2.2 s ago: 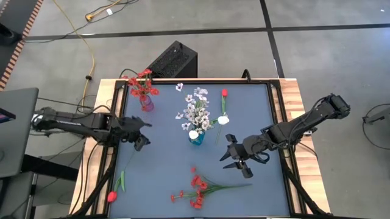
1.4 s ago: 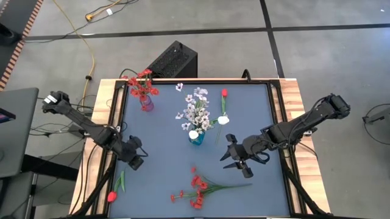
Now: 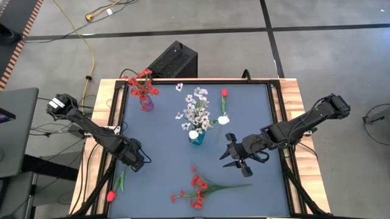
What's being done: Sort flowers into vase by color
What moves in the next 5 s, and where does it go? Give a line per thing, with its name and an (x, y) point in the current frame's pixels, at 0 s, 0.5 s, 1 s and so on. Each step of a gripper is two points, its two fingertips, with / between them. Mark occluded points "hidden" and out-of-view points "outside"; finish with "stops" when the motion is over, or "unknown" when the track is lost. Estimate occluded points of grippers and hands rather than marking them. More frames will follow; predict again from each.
red tulip: (119, 179) (135, 183) (151, 187) (165, 192) (167, 192) (170, 192) (177, 203) (185, 200) (183, 156) (176, 156) (172, 156)
robot's left gripper: (133, 160)/(133, 161) (152, 164)/(152, 164) (165, 169)/(165, 169) (179, 172)/(179, 172) (183, 172)/(183, 172) (184, 172)/(184, 172) (186, 169)/(186, 171) (187, 161)/(186, 167) (191, 156)/(190, 164) (190, 157)/(189, 165) (190, 160)/(189, 164)
robot's right gripper: (223, 167)/(221, 160) (227, 172)/(223, 165) (215, 182)/(210, 179) (195, 169)/(192, 168) (190, 163)/(187, 163) (189, 161)/(187, 161) (193, 170)/(192, 170) (205, 173)/(205, 172) (204, 159)/(204, 159) (194, 159)/(194, 159) (192, 157)/(192, 157)

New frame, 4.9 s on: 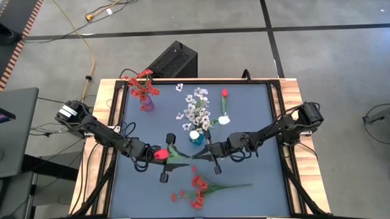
red tulip: (171, 156) (172, 154) (169, 146) (152, 119) (131, 104) (98, 80) (88, 70) (100, 65) (101, 57) (97, 57) (99, 65)
robot's left gripper: (190, 159)/(189, 165) (190, 160)/(190, 160) (188, 158)/(188, 158) (163, 127)/(163, 127) (150, 114)/(150, 114) (127, 89)/(127, 89) (112, 70)/(112, 70) (111, 65)/(111, 65) (115, 60)/(115, 60) (117, 64)/(117, 64) (116, 73)/(116, 73)
robot's right gripper: (192, 157)/(192, 157) (193, 158)/(192, 156) (195, 161)/(193, 151) (206, 161)/(203, 150) (205, 162)/(202, 151) (205, 161)/(202, 151) (205, 161)/(202, 151) (205, 161)/(202, 151) (206, 163)/(203, 152) (208, 165)/(204, 154) (209, 168)/(206, 157)

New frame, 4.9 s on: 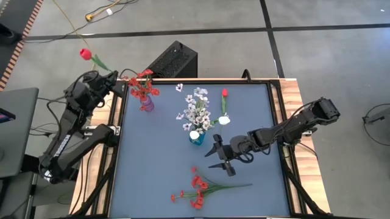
red tulip: (99, 63) (105, 71) (112, 74) (110, 72) (112, 73) (115, 75) (119, 80) (126, 80) (127, 83) (129, 86) (129, 86)
robot's left gripper: (117, 72)/(117, 72) (126, 79)/(126, 79) (130, 82)/(130, 82) (128, 80)/(128, 80) (129, 83)/(129, 83) (132, 85)/(132, 85) (135, 90)/(135, 90) (140, 91)/(140, 91) (142, 92)/(142, 92) (142, 95)/(146, 98) (139, 92)/(143, 95)

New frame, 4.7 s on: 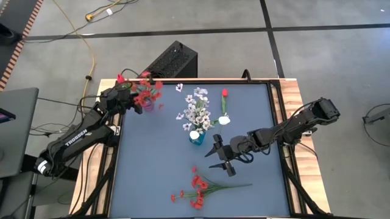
red flower bunch: (204, 189) (204, 189) (204, 189) (204, 189) (204, 189) (204, 189) (204, 189) (204, 190) (204, 196) (205, 202) (185, 175)
robot's left gripper: (140, 94)/(144, 97) (137, 93)/(141, 96) (140, 102)/(144, 104) (148, 117)/(150, 120) (155, 136)/(154, 141) (164, 158)/(162, 165) (177, 167)/(175, 174) (179, 169)/(177, 176) (179, 169)/(177, 176) (180, 169)/(178, 176) (179, 171)/(176, 179)
robot's right gripper: (209, 167)/(206, 157) (209, 167)/(206, 157) (210, 168)/(206, 158) (216, 169)/(211, 158) (227, 183)/(221, 172) (237, 196)/(230, 184) (231, 196)/(227, 186) (228, 189)/(226, 179) (231, 188)/(231, 188) (226, 191)/(225, 190) (198, 172)/(198, 171)

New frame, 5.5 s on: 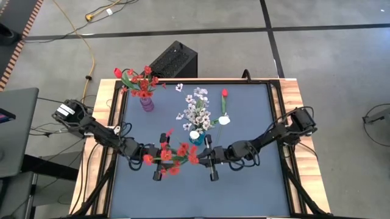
red flower bunch: (177, 156) (171, 147) (169, 144) (163, 140) (148, 130) (134, 117) (123, 104) (119, 97) (121, 92) (123, 89) (125, 87)
robot's left gripper: (183, 157)/(181, 165) (185, 148)/(185, 156) (186, 144)/(186, 151) (186, 148)/(186, 149) (175, 144)/(175, 144) (149, 117)/(149, 117) (140, 104)/(140, 104) (133, 98)/(133, 98) (135, 97)/(135, 97) (137, 91)/(137, 91) (136, 88)/(136, 88)
robot's right gripper: (190, 160)/(190, 159) (188, 151)/(188, 150) (187, 149)/(187, 148) (187, 152)/(187, 149) (197, 163)/(196, 153) (203, 163)/(201, 153) (202, 161)/(201, 152) stops

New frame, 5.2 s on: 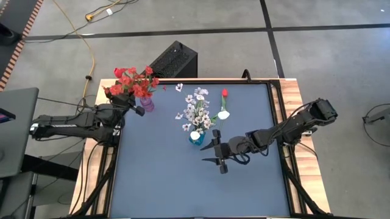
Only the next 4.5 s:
red tulip: (127, 83) (128, 83) (129, 83) (128, 85) (128, 86) (127, 92) (130, 91) (129, 95) stops
red flower bunch: (126, 86) (128, 84) (133, 83) (139, 84) stops
robot's left gripper: (137, 88)/(137, 88) (136, 89)/(136, 89) (140, 92)/(140, 92) (144, 96)/(144, 96) (144, 98)/(146, 98) (141, 99)/(146, 103) (145, 102)/(149, 105) (152, 118)/(154, 122) (166, 139)/(168, 144) (185, 148)/(186, 154)
robot's right gripper: (203, 160)/(201, 150) (203, 160)/(201, 150) (203, 161)/(202, 152) (205, 163)/(203, 154) (205, 163)/(204, 154) (215, 159)/(213, 150) (217, 158)/(215, 149) (224, 156)/(224, 147) (230, 131)/(234, 125) (224, 116)/(230, 113)

